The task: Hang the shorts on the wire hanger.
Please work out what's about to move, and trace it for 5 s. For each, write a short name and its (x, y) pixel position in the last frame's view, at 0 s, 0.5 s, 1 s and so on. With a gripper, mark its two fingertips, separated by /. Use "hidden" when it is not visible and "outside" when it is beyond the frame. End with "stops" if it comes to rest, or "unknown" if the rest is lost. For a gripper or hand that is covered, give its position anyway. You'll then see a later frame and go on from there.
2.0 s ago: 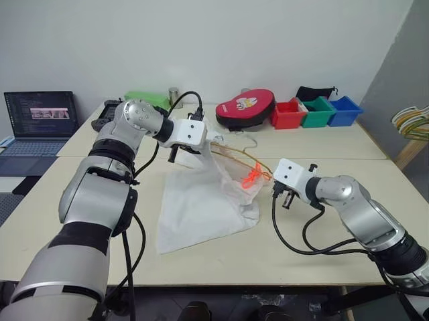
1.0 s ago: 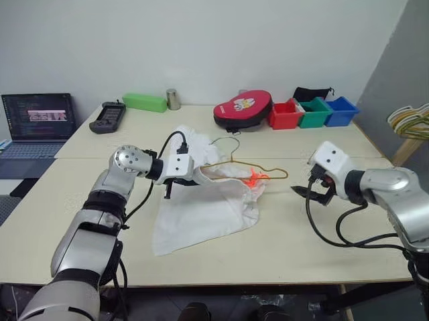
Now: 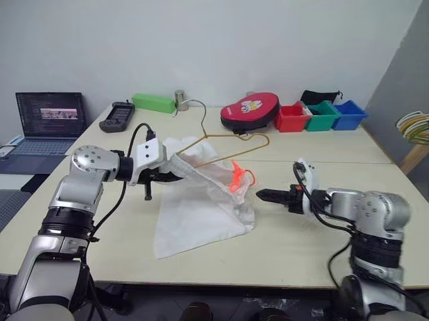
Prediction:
white shorts with orange drawstring: (202, 197) (202, 197) (201, 197) (202, 197) (203, 197) (205, 197) (211, 199) (212, 198) (217, 197) (240, 195) (241, 195)
yellow wire hanger: (214, 142) (217, 146) (219, 148) (221, 148) (221, 150) (222, 161) (220, 181) (223, 179) (228, 181) (243, 176) (245, 178)
left gripper: (184, 178)/(184, 174) (186, 180)/(186, 176) (188, 181)/(188, 177) (188, 181)/(188, 177) (188, 181)/(188, 177) (186, 187)/(186, 183) (180, 198)/(182, 193) (186, 194)/(187, 189) (192, 191)/(194, 187) (211, 185)/(213, 181) (213, 185)/(214, 181)
right gripper: (255, 195)/(257, 192) (232, 223)/(248, 207) (226, 206)/(244, 199) (233, 208)/(239, 204) (246, 207)/(248, 203) (262, 202)/(264, 199) (276, 200)/(278, 197) (274, 202)/(276, 199) (265, 196)/(267, 192) (261, 191)/(265, 185) (277, 192)/(295, 176)

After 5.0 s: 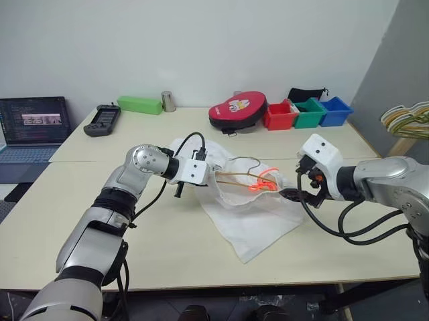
white shorts with orange drawstring: (241, 195) (242, 195) (244, 195) (244, 194) (245, 192) (245, 187) (260, 183) (345, 176) (376, 186) (387, 190) (391, 193)
yellow wire hanger: (245, 178) (246, 178) (246, 178) (247, 177) (258, 168) (275, 151) (314, 148) (404, 150) hidden hidden hidden
left gripper: (213, 185)/(214, 181) (214, 185)/(215, 181) (214, 186)/(215, 182) (214, 185)/(216, 176) (216, 173)/(216, 151) (217, 145)/(210, 119) (270, 149)/(258, 120) (319, 158)/(306, 125) (366, 154)/(350, 114) (380, 144)/(363, 101) (385, 138)/(367, 94)
right gripper: (278, 193)/(297, 175) (283, 202)/(292, 182) (280, 197)/(283, 182) (279, 192)/(282, 187) (282, 191)/(285, 187) (286, 192)/(290, 188) (309, 195)/(313, 193) (392, 194)/(397, 192) outside outside outside

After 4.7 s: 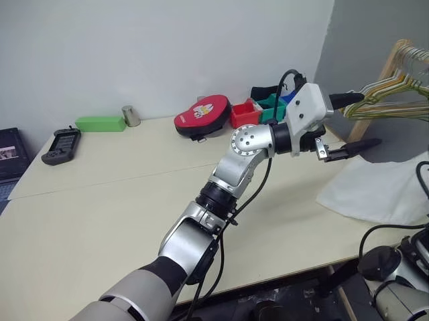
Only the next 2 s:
left gripper: (383, 140)/(365, 96) (386, 137)/(368, 92) (389, 134)/(371, 88) (389, 132)/(371, 88) (353, 122)/(332, 86)

